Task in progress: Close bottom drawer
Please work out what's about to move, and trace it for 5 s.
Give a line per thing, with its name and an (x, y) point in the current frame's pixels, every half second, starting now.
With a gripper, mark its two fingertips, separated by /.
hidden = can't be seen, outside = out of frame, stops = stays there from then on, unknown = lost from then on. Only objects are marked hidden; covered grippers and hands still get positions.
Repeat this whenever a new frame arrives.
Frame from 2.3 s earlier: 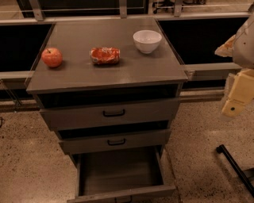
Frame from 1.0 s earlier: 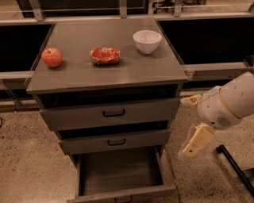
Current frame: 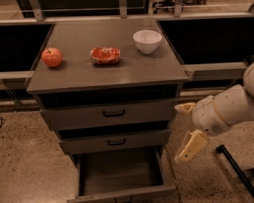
robot gripper: (175, 107)/(176, 161) (171, 122)/(172, 175) (169, 129)/(172, 183) (169, 133)/(171, 185) (168, 137)/(171, 188) (168, 146)/(172, 196) (166, 152)/(169, 200) (160, 158)/(165, 201) (158, 162)/(164, 201) (155, 166)/(162, 201) (152, 168)/(161, 201)

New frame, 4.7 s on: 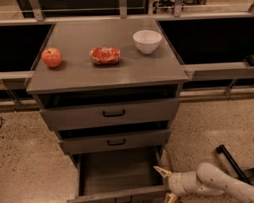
robot gripper: (154, 167)/(162, 201) (152, 169)/(160, 201) (150, 171)/(159, 201) (149, 179)/(154, 201) (150, 192)/(150, 201) (150, 198)/(150, 200) (149, 199)/(150, 201) (147, 200)/(148, 201) (144, 199)/(144, 201) (142, 196)/(143, 198) (141, 193)/(142, 195)

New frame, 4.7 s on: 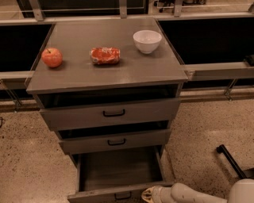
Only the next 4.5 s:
grey drawer with black handle: (121, 175) (120, 174) (120, 171) (119, 170) (119, 168) (119, 166) (119, 164) (118, 162) stops
robot gripper: (142, 194)/(142, 196) (141, 192)/(142, 194) (140, 188)/(141, 190) (139, 184)/(140, 186) (138, 182)/(139, 184) (137, 179)/(137, 181) (136, 175)/(136, 177) (136, 174)/(136, 176) (136, 171)/(136, 179) (137, 169)/(137, 183)

